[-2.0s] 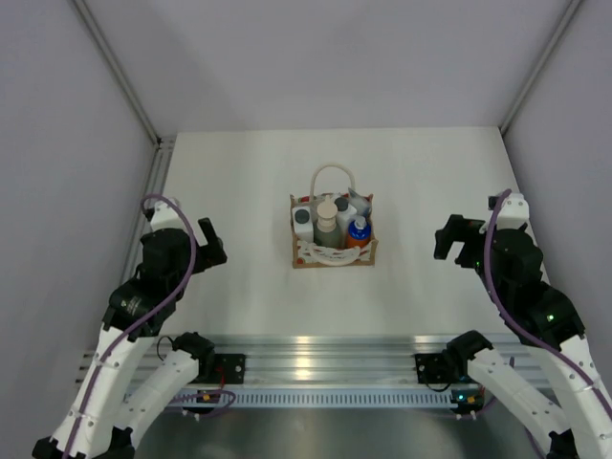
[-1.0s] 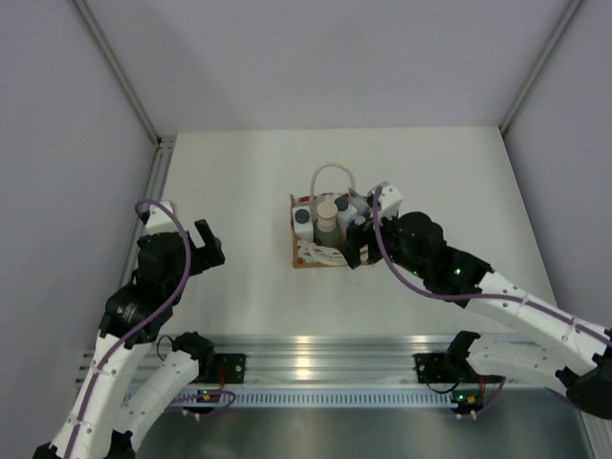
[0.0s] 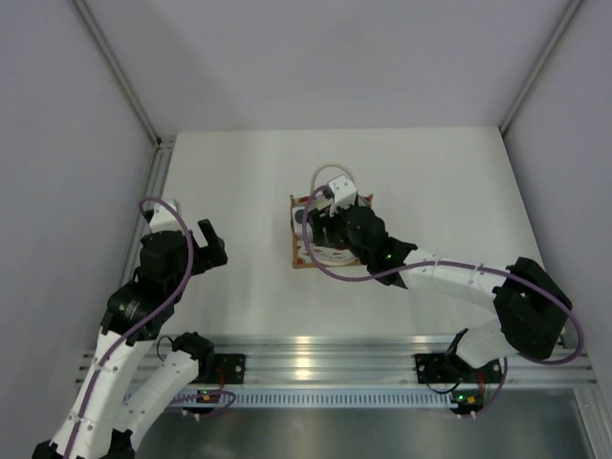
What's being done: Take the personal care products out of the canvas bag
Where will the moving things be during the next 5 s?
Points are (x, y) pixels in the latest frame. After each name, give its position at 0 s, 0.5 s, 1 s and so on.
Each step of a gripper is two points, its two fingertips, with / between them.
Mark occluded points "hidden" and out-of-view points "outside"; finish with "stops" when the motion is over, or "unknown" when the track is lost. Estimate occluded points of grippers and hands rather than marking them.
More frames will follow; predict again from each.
green bottle with beige pump: (327, 229) (327, 229) (327, 229) (327, 228) (328, 227) (330, 220) (331, 210) (359, 197) (387, 184) (413, 191) (414, 221)
right gripper: (318, 241)/(341, 241) (317, 240)/(339, 241) (317, 239)/(337, 240) (319, 233)/(336, 235) (320, 228)/(336, 230) (322, 213)/(337, 215) (326, 196)/(341, 199) (357, 181)/(374, 184) (389, 166)/(406, 168) (416, 173)/(433, 175) (412, 204)/(430, 206)

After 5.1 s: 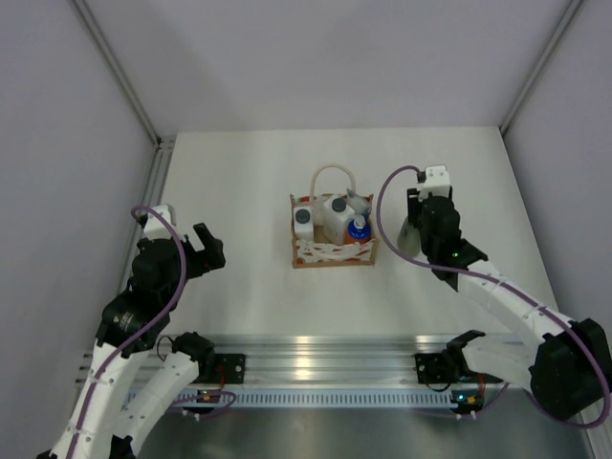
left gripper: (198, 225)/(174, 230) (204, 221)/(180, 227) (257, 225)/(242, 214) (300, 235)/(292, 212) (296, 240)/(288, 228) (292, 239)/(286, 233) (291, 239)/(286, 236) stops
right gripper: (411, 213)/(428, 215) (412, 209)/(440, 212) (398, 218)/(424, 221) (372, 229)/(396, 229) (332, 223)/(355, 223) (302, 223)/(323, 222) (294, 225)/(315, 225) (294, 229)/(314, 229) (295, 229)/(314, 229) (297, 229)/(314, 229) (300, 224)/(317, 224)

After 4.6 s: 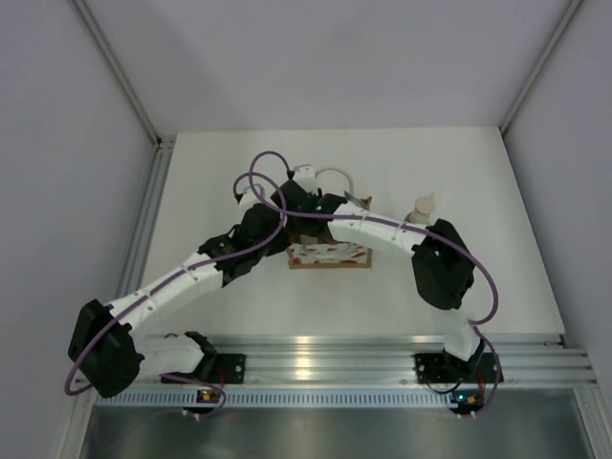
white bottle with dark cap: (307, 226) (312, 223) (317, 213) (347, 182) (429, 167) (462, 184) (457, 198) stops
right gripper: (297, 229)/(314, 229) (301, 222)/(318, 222) (308, 210)/(325, 210) (345, 184)/(362, 184) (423, 168)/(440, 170) (456, 179)/(474, 182) (447, 189)/(473, 194) (439, 172)/(471, 179) (377, 200)/(404, 200) (329, 225)/(351, 219) (323, 227)/(344, 219)

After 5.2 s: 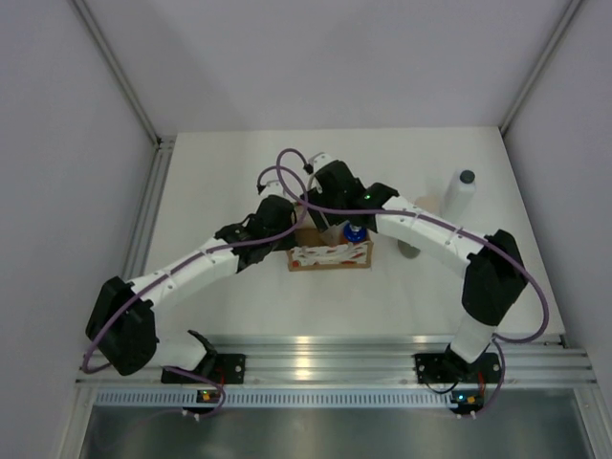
right gripper: (322, 229)/(343, 221) (320, 228)/(339, 219) (319, 228)/(338, 219) (319, 226)/(338, 217) (320, 222)/(338, 214) (322, 217)/(340, 209) (323, 212)/(341, 204) (322, 216)/(340, 209) (317, 228)/(336, 219) stops

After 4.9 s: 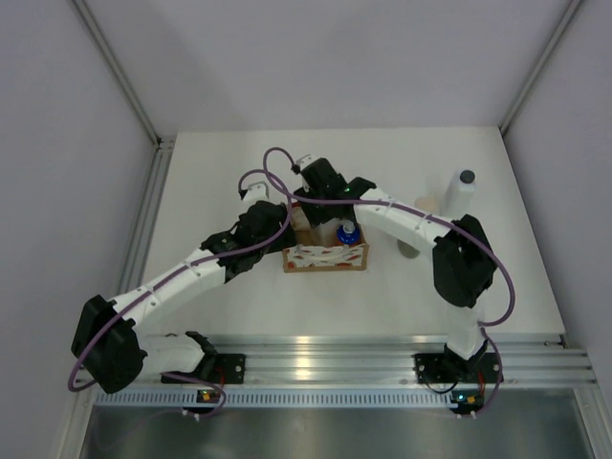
white bottle with dark cap: (325, 222) (324, 221) (324, 221) (325, 219) (326, 212) (342, 189) (395, 159) (389, 179) (381, 190) stops
right gripper: (314, 226)/(336, 218) (315, 230)/(334, 223) (315, 230)/(333, 224) (317, 228)/(335, 221) (322, 219)/(339, 213) (344, 202)/(361, 197) (392, 170)/(410, 168) (384, 180)/(401, 178) (376, 192)/(398, 189) (368, 189)/(395, 185) (354, 190)/(377, 186)

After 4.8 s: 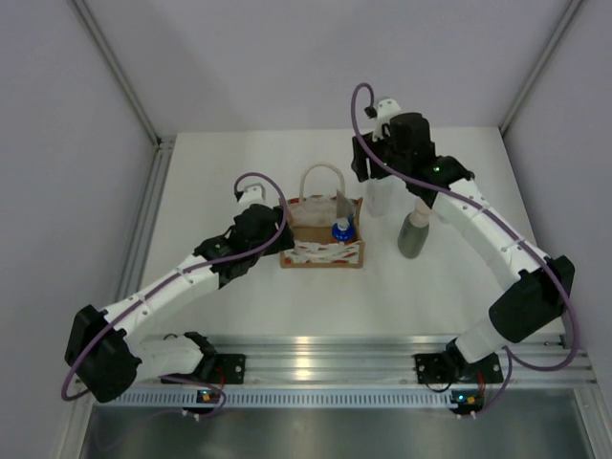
right gripper: (361, 180)/(385, 176) (342, 211)/(361, 206) (340, 217)/(357, 213) (339, 217)/(354, 213) (341, 221)/(351, 218) (342, 220)/(349, 218) (340, 213)/(346, 212) (337, 214)/(343, 213) (331, 210)/(337, 210) (332, 208)/(337, 208) (344, 213)/(350, 213)

